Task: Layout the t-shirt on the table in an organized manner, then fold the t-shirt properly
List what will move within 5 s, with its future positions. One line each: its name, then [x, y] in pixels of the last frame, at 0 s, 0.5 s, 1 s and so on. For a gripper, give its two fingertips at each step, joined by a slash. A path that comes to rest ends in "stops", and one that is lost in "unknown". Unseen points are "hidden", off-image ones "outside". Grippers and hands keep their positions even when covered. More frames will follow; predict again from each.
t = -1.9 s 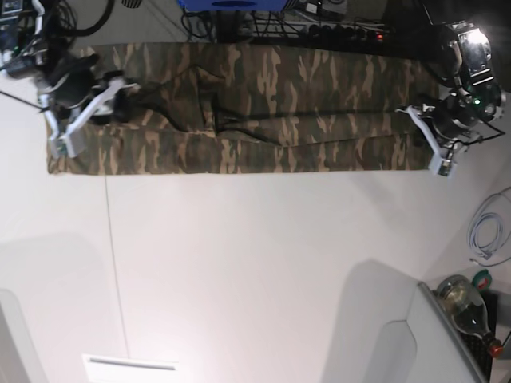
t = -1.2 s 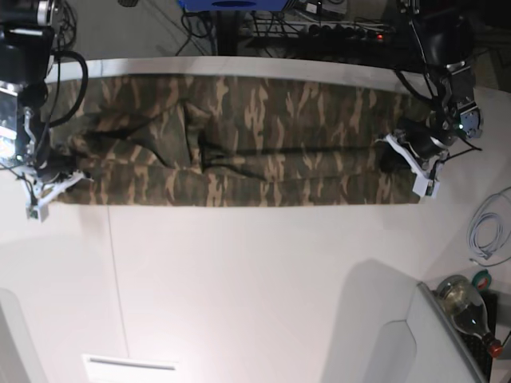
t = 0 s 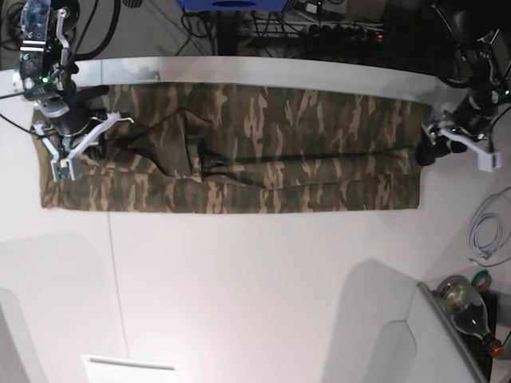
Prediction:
camouflage t-shirt: [231, 149] [241, 150] [252, 151] [237, 151] [219, 150] [213, 149] [211, 148] stops
robot's left gripper: [453, 154]/[422, 165] [418, 160]/[401, 167] [435, 173]/[433, 173] [372, 175]/[369, 175] [299, 172]/[296, 171] [272, 171]/[270, 169] [263, 164]/[260, 162] [259, 168]/[256, 167] [252, 173]/[250, 172] [253, 169]/[250, 167] [252, 168]/[250, 166]

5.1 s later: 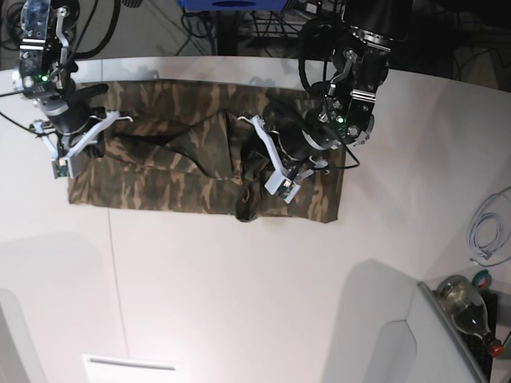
camouflage t-shirt: [208, 148] [199, 146] [192, 145] [188, 144] [188, 144] [188, 144] [183, 144] [181, 144] [175, 150] [171, 153] [171, 153]
robot's left gripper: [255, 167]/[247, 162] [228, 153]/[203, 131] [224, 157]/[199, 132] [389, 160]/[389, 160] [429, 143]/[428, 143] [438, 133]/[438, 133] [439, 132]/[439, 132] [440, 130]/[440, 130] [440, 134]/[439, 134] [439, 134]/[438, 134] [335, 172]/[334, 172]
robot's right gripper: [98, 160]/[97, 160] [98, 160]/[97, 160] [100, 160]/[98, 160] [226, 214]/[225, 214] [215, 211]/[214, 212] [189, 226]/[188, 226] [228, 186]/[227, 186] [235, 185]/[234, 185] [189, 151]/[188, 151] [205, 153]/[204, 154] [113, 177]/[111, 176]

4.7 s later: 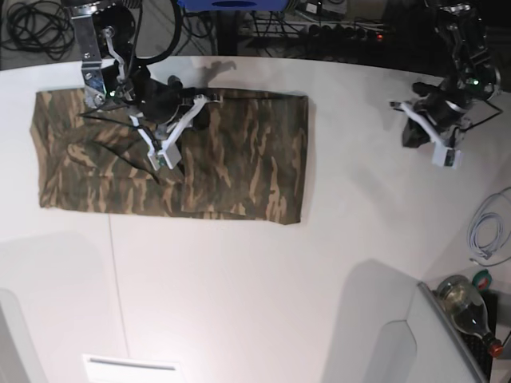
camouflage t-shirt: [171, 153] [171, 153] [172, 153] [172, 153] [173, 153] [173, 153] [176, 151] [168, 149] [175, 150] [182, 151] [185, 151]
robot's left gripper: [407, 145]/[407, 145] [288, 168]/[288, 168] [310, 174]/[310, 174] [365, 175]/[365, 174] [327, 171]/[327, 170] [320, 175]/[320, 175] [316, 176]/[316, 176] [276, 170]/[276, 170] [252, 165]/[252, 165] stops
robot's right gripper: [204, 131]/[203, 132] [62, 179]/[43, 169] [40, 167]/[22, 153] [59, 163]/[41, 151] [78, 165]/[62, 156] [84, 155]/[68, 150] [81, 148]/[79, 147] [107, 161]/[104, 162] [148, 173]/[146, 174] [175, 158]/[172, 159] [184, 157]/[182, 157]

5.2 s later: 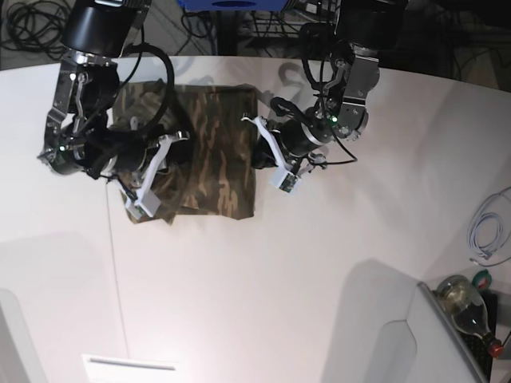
camouflage t-shirt: [185, 151] [188, 151] [190, 151] [190, 151] [193, 153] stops
robot's left gripper: [252, 165]/[252, 165] [252, 165]/[252, 165] [252, 166]/[252, 166] [311, 168]/[310, 168] [392, 149]/[392, 149] [407, 146]/[407, 146] [425, 137]/[425, 137] [367, 169]/[367, 169] [252, 173]/[252, 173] [257, 169]/[256, 169] [260, 168]/[260, 167]
robot's right gripper: [185, 162]/[182, 162] [198, 163]/[195, 164] [204, 157]/[197, 158] [222, 158]/[194, 167] [282, 162]/[251, 174] [286, 191]/[246, 205] [242, 136]/[241, 136] [201, 184]/[200, 184] [130, 221]/[129, 221] [141, 216]/[141, 216] [133, 217]/[133, 217]

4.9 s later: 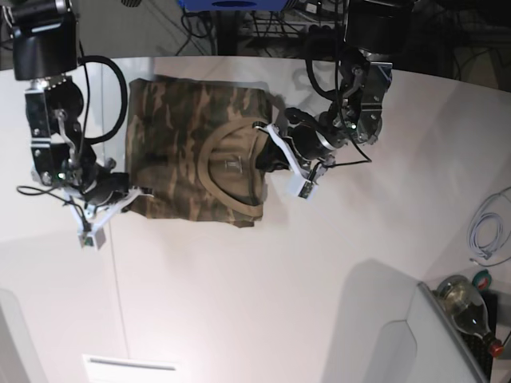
camouflage t-shirt: [196, 151] [195, 152] [194, 152] [194, 152] [194, 152] [193, 152] [203, 150] [234, 148] [232, 142] stops
robot's left gripper: [261, 168]/[260, 168] [261, 169]/[261, 169] [265, 186]/[265, 186] [292, 213]/[277, 208] [290, 176]/[256, 166] [264, 167]/[233, 157] [252, 168]/[250, 167] [274, 181]/[273, 179] [241, 196]/[241, 193] [222, 194]/[223, 191] [225, 194]/[225, 191]
robot's right gripper: [128, 211]/[127, 211] [136, 213]/[135, 213] [120, 235]/[120, 235] [133, 201]/[133, 201] [133, 196]/[132, 196] [134, 186]/[133, 186] [106, 176]/[105, 175] [79, 178]/[78, 178] [66, 168]/[65, 168] stops

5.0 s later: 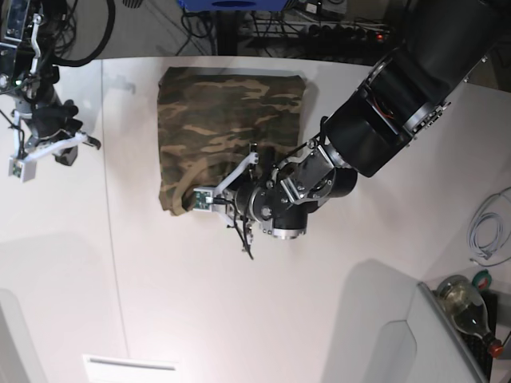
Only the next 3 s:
robot's left gripper: [225, 194]/[225, 191] [221, 224]/[223, 192] [245, 263]/[245, 231] [329, 125]/[329, 125] outside outside [325, 10]/[325, 10]
robot's right gripper: [66, 167]/[65, 167] [66, 167]/[65, 167] [64, 165]/[64, 165] [65, 70]/[64, 70] outside outside [164, 0]/[163, 0]

